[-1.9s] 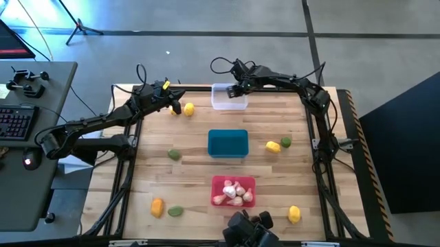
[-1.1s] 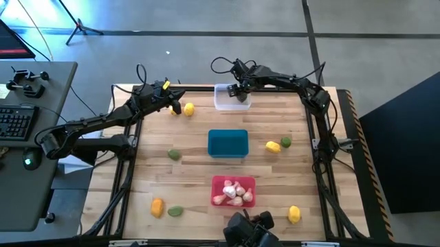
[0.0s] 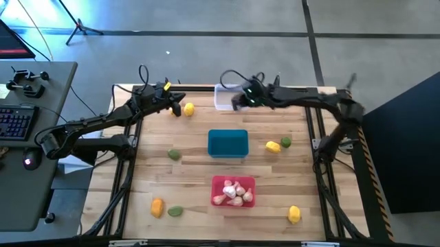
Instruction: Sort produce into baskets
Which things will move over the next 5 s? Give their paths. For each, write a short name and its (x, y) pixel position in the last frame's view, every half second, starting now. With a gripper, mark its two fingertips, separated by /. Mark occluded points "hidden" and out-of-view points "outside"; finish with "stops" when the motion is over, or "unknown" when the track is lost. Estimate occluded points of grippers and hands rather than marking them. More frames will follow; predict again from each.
robot's left gripper: (185, 94)/(185, 94) (185, 96)/(185, 96) (185, 96)/(185, 96) (185, 96)/(185, 96) (185, 96)/(185, 96) (185, 96)/(185, 96) (185, 96)/(185, 96) (185, 96)/(185, 96) (185, 96)/(185, 96) (188, 100)/(188, 100) (188, 107)/(188, 107)
robot's right gripper: (239, 99)/(239, 99) (286, 131)/(286, 131) (282, 140)/(295, 137) (278, 142)/(289, 140) (276, 136)/(280, 135) (244, 105)/(247, 104) (239, 99)/(241, 95) (241, 104)/(242, 99) (240, 106)/(242, 98) (233, 93)/(233, 92) (223, 98)/(223, 98)

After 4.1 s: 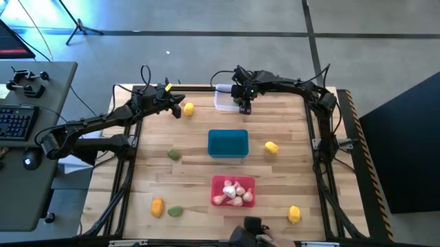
green oval fruit: (174, 154) (174, 154) (174, 154) (174, 154) (174, 154) (174, 154) (174, 154) (182, 139) (197, 115) (217, 96) (223, 101)
robot's left gripper: (185, 96)/(185, 96) (188, 102)/(188, 102) (187, 111)/(187, 111) (170, 146)/(170, 146) (171, 146)/(167, 155) (175, 148)/(169, 157) (175, 150)/(170, 159) (176, 149)/(174, 154) (196, 109)/(196, 114) (217, 93)/(217, 97) (222, 99)/(222, 104)
robot's right gripper: (240, 106)/(242, 98) (231, 92)/(231, 92) (227, 101)/(227, 101) (251, 105)/(251, 105) (254, 107)/(254, 107) stops

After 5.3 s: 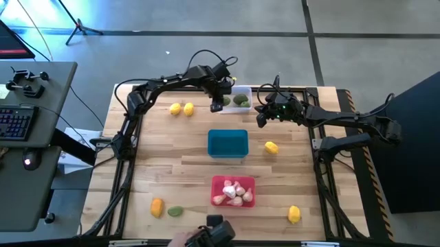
robot's left gripper: (223, 99)/(223, 104) (223, 101)/(223, 107) (222, 100)/(223, 108) (224, 100)/(224, 103) (235, 105)/(235, 105) (240, 129)/(240, 129) (214, 159)/(214, 159) (191, 192)/(191, 193) (179, 205)/(179, 212) (175, 203)/(178, 215) (175, 204)/(176, 216)
robot's right gripper: (255, 108)/(255, 108) (255, 108)/(255, 108) (255, 108)/(255, 108) (255, 108)/(255, 108) (254, 109)/(254, 109) (253, 110)/(253, 110) (249, 107)/(249, 107) (243, 138)/(243, 138) (247, 148)/(247, 148) stops

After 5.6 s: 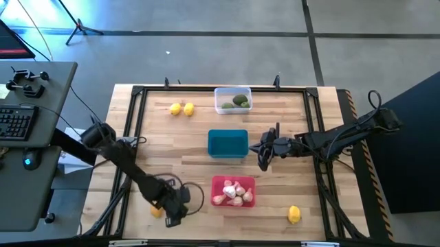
green oval fruit: hidden (212, 146) (210, 99) (219, 93) (222, 93) (224, 95) (226, 97) stops
robot's left gripper: (177, 204)/(178, 210) (207, 145)/(210, 148) (210, 100)/(213, 102) (218, 91)/(220, 94) (222, 92)/(224, 95) (223, 93)/(225, 97) (223, 90)/(227, 96) (216, 82)/(217, 82) (193, 99)/(193, 100) (185, 104)/(193, 106) (185, 106)/(194, 108)
robot's right gripper: (250, 148)/(250, 148) (250, 135)/(250, 135) (253, 119)/(253, 119) (255, 111)/(255, 111) (257, 109)/(257, 109) (257, 109)/(257, 109) (259, 107)/(259, 107) (259, 107)/(259, 107) (257, 112)/(257, 112) (255, 116)/(255, 116) (255, 117)/(255, 117)

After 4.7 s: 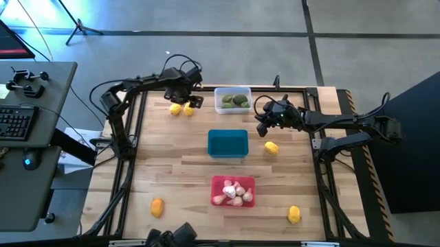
yellow lemon: (189, 109) (189, 109) (190, 109) (205, 118) (217, 134) (220, 145) stops
robot's left gripper: (182, 105)/(192, 107) (186, 108)/(194, 110) (188, 108)/(192, 110) (199, 112)/(203, 114) (218, 138)/(222, 140) (219, 141)/(223, 143) (218, 140)/(223, 141) (220, 137)/(228, 139) (220, 121)/(225, 123) (221, 121)/(221, 121) (207, 118)/(207, 118)
robot's right gripper: (255, 117)/(255, 117) (255, 117)/(255, 117) (255, 117)/(255, 117) (252, 119)/(252, 119) (253, 117)/(253, 117) (254, 117)/(254, 117) (254, 117)/(254, 117) (254, 116)/(254, 116) (257, 124)/(258, 122) (268, 147)/(274, 139) (269, 151)/(274, 142)

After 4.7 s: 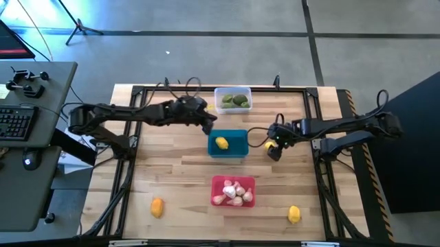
yellow lemon: (272, 147) (269, 147) (259, 139) (235, 132) (234, 138) stops
robot's left gripper: (217, 118)/(217, 118) (204, 118)/(204, 118) (197, 114)/(197, 114) (192, 108)/(192, 108) (193, 110)/(193, 110) (191, 117)/(192, 117) (189, 122)/(189, 122) (173, 114)/(174, 114) (168, 109)/(175, 111) (171, 109)/(179, 111) (174, 110)/(179, 111)
robot's right gripper: (268, 150)/(274, 141) (268, 153)/(273, 145) (259, 143)/(261, 139) (234, 137)/(236, 133) (235, 140)/(237, 136) (234, 144)/(239, 136) (221, 128)/(221, 127) (219, 107)/(219, 107) (223, 99)/(223, 99) (224, 98)/(224, 98) (226, 97)/(226, 97)

